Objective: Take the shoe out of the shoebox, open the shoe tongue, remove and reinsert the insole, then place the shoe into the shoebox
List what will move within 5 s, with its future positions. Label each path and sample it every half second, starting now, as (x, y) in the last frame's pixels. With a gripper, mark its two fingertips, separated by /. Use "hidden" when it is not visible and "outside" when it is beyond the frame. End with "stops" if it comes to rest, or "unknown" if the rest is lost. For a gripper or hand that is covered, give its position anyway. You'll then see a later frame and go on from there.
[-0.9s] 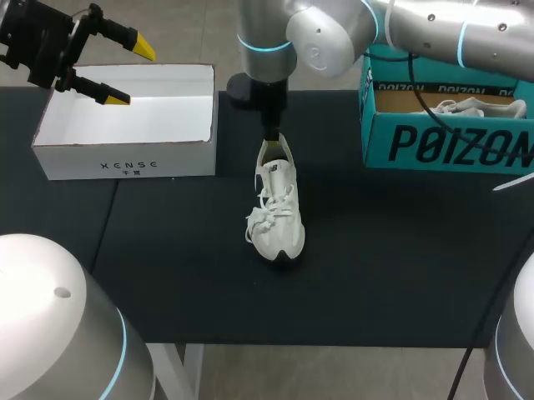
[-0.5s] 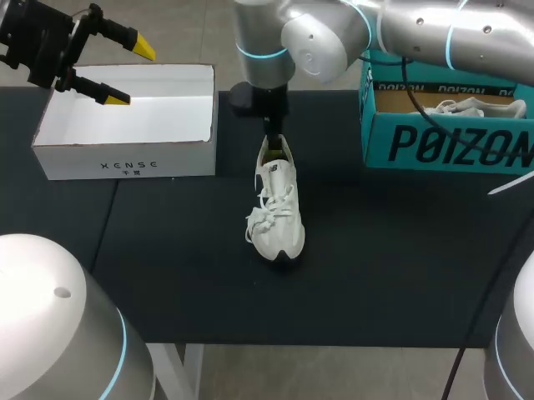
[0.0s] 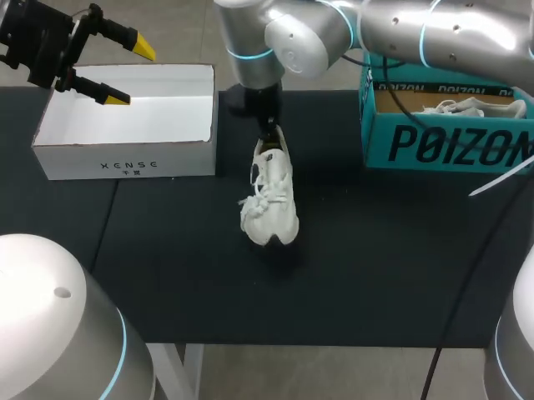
white sneaker: (270, 190) (271, 166) (277, 152) (286, 121) (319, 68) (364, 34) (386, 22) (390, 20) (396, 22) (424, 29) (451, 37)
robot's right gripper: (276, 147)/(277, 140) (280, 119)/(281, 115) (303, 105)/(305, 101) (302, 89)/(304, 85) (365, 30)/(370, 26) (426, 3)/(432, 1) outside outside outside outside (517, 26)/(523, 25)

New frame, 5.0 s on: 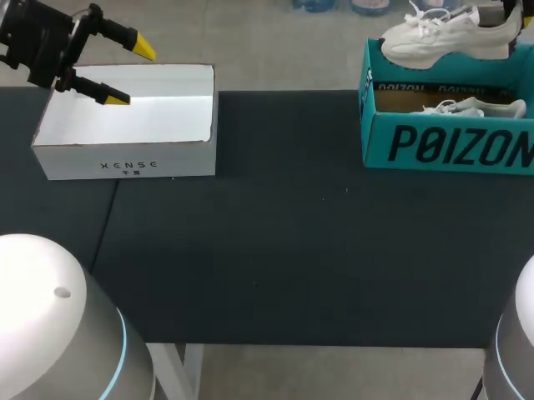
white sneaker: (451, 37) (454, 62) (454, 75) (451, 88) stops
robot's left gripper: (153, 60)/(131, 99) (153, 60)/(131, 99) (153, 60)/(131, 99) (153, 60)/(131, 99) (153, 60)/(131, 99) (153, 60)/(131, 99) (153, 60)/(131, 99) (153, 60)/(131, 99) (153, 60)/(131, 99) (153, 60)/(131, 99) (153, 45)/(132, 88)
robot's right gripper: (517, 26)/(523, 25) (519, 54)/(524, 54) (516, 65)/(521, 64) (512, 82)/(516, 81) (512, 89)/(517, 88) (509, 91)/(520, 89) (495, 84)/(531, 78) (480, 61)/(519, 57) (475, 36)/(517, 32) (486, 32)/(527, 26) (481, 37)/(523, 30)

